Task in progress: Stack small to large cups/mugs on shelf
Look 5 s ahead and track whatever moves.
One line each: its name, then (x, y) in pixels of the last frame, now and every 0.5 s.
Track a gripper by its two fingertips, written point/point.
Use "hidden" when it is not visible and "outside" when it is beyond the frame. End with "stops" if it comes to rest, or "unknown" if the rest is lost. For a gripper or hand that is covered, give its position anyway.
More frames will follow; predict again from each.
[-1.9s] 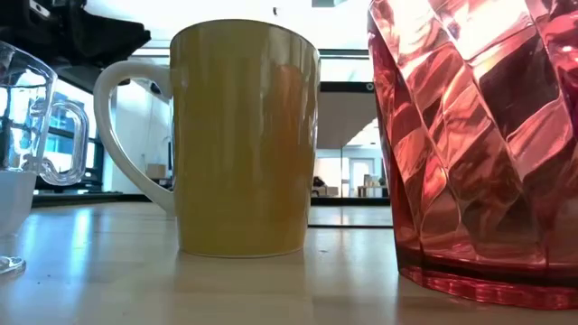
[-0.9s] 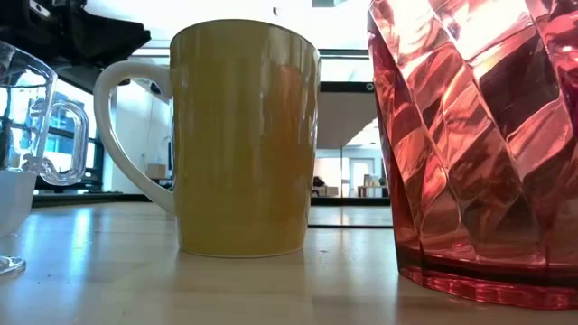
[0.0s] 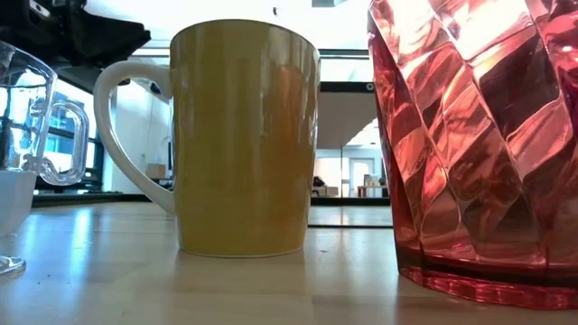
robot's left gripper: (148, 33)/(143, 29) (148, 33)/(143, 29) (148, 33)/(143, 29) (153, 40)/(150, 36) (149, 32)/(144, 28) (140, 19)/(134, 11) (141, 23)/(135, 15) (141, 23)/(135, 15) (141, 23)/(135, 15) (140, 21)/(134, 13) (145, 28)/(140, 20)
robot's right gripper: (452, 97)/(448, 100) (452, 97)/(448, 100) (452, 97)/(448, 100) (449, 99)/(445, 101) (440, 102)/(440, 101) (440, 105)/(440, 104) (440, 105)/(440, 104) (440, 103)/(440, 104) (440, 99)/(440, 103) stops

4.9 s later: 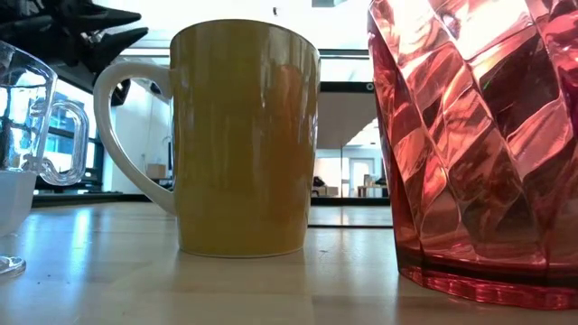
robot's left gripper: (144, 27)/(139, 19) (149, 35)/(145, 27) (150, 50)/(146, 42) (137, 14)/(131, 5) (138, 15)/(131, 7) (144, 28)/(139, 22) (144, 45)/(139, 40) (145, 50)/(139, 45) (149, 55)/(145, 49) (146, 66)/(142, 61) (101, 40)/(90, 30)
robot's right gripper: (440, 98)/(441, 104) (440, 97)/(440, 103) (441, 96)/(441, 103) (441, 82)/(440, 90) (439, 63)/(438, 69) (439, 63)/(438, 70) (440, 62)/(438, 68) (455, 8)/(449, 18) outside outside outside

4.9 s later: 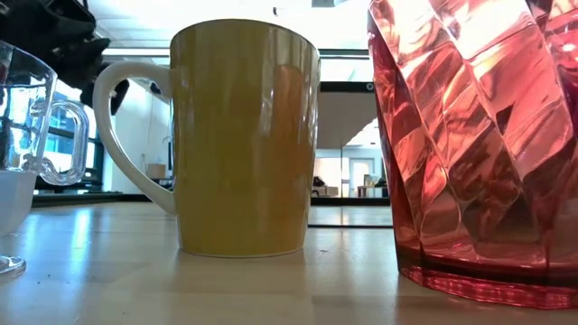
clear glass mug: (18, 149) (18, 149) (18, 149) (18, 149) (18, 149) (18, 149) (18, 149) (18, 149) (18, 149) (18, 146) (18, 134)
robot's left gripper: (103, 40)/(92, 31) (102, 49)/(91, 40) (108, 77)/(98, 70) (107, 80)/(97, 73) (107, 79)/(98, 72) (108, 77)/(98, 70) (108, 76)/(99, 69) stops
robot's right gripper: outside outside outside outside outside outside outside outside outside/(3, 45) outside/(3, 75) outside/(3, 80)

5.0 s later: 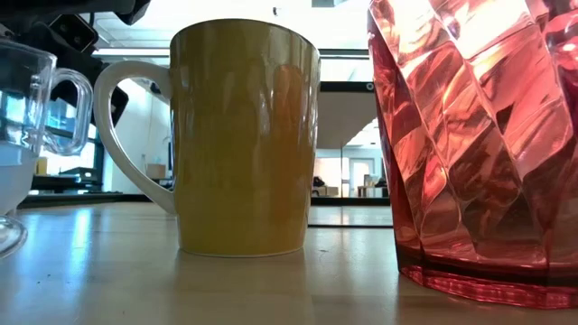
clear glass mug: (18, 134) (20, 157) (20, 157) (20, 157) (22, 158) (34, 156) (35, 126) (33, 62) (90, 14) (176, 1) (217, 0)
robot's right gripper: outside/(3, 80) (12, 40)/(24, 52) (13, 80)/(28, 86) (26, 110)/(40, 112) (28, 110)/(37, 112) (37, 114)/(37, 114) (21, 99)/(21, 99) (1, 16)/(1, 16) outside outside outside

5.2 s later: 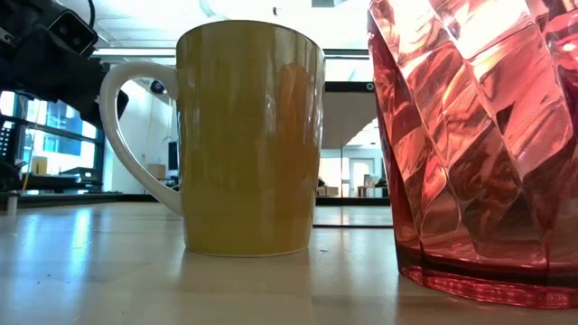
robot's right gripper: outside outside (288, 2)/(288, 2) (300, 37)/(300, 37) (295, 72)/(295, 72) (296, 85)/(296, 85) (296, 85)/(296, 85) (298, 91)/(298, 91) (296, 96)/(296, 96) (293, 103)/(293, 103) (297, 103)/(297, 103)

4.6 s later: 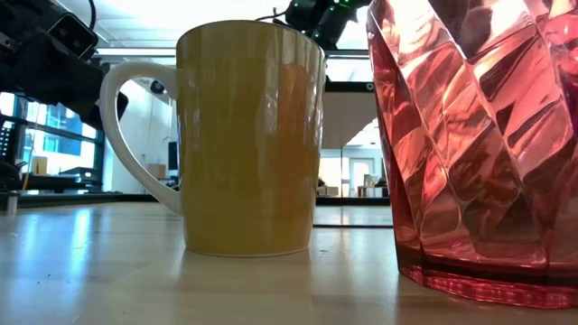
robot's left gripper: (112, 84)/(103, 78) (112, 84)/(103, 78) (112, 84)/(103, 77) (112, 84)/(103, 78) (112, 84)/(103, 77) (112, 84)/(103, 77) (107, 78)/(98, 71) (92, 27)/(80, 17) (88, 9)/(75, 0) (88, 23)/(75, 14) (98, 28)/(87, 19)
robot's right gripper: (294, 104)/(294, 104) (297, 102)/(297, 102) (295, 100)/(297, 102) (294, 100)/(297, 102) (299, 85)/(302, 87) (324, 44)/(325, 49) outside/(340, 6) outside outside outside outside

